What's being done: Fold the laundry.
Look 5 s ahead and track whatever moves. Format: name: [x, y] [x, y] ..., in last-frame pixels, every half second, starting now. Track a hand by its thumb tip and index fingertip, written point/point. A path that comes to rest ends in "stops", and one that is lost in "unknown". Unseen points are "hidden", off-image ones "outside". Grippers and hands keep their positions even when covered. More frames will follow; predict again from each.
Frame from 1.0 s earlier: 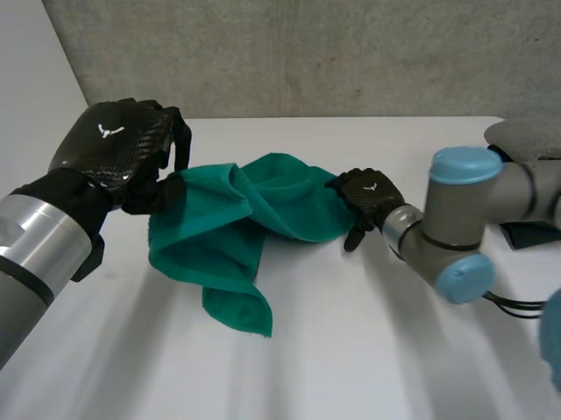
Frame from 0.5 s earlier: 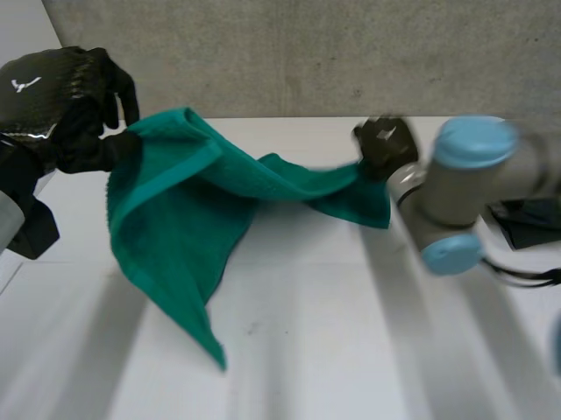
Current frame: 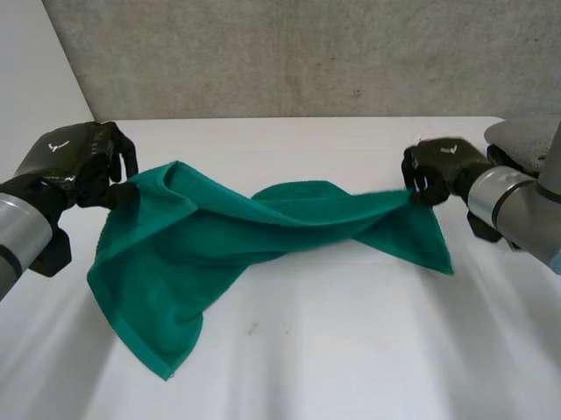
green towel: [237, 243] [272, 57] [276, 208] [276, 217] [281, 221] [283, 221] [280, 220] [274, 195] [284, 164] [283, 140] [285, 159]
left robot hand: [133, 192]/[133, 178] outside [138, 225]/[142, 211] [143, 265]/[155, 229] [136, 253]/[143, 224] [129, 233]/[131, 214] [128, 230]/[129, 212] [110, 208]/[113, 190] [60, 120]/[63, 102] [101, 78]/[103, 63] [132, 180]/[134, 168]
right robot hand: [417, 199]/[409, 189] outside [392, 248]/[377, 229] [385, 255]/[373, 239] [409, 277]/[393, 236] [416, 284]/[400, 234] [399, 276]/[387, 239] [428, 212]/[421, 195] [514, 104]/[507, 90] [478, 73]/[473, 60] [444, 164]/[437, 154]

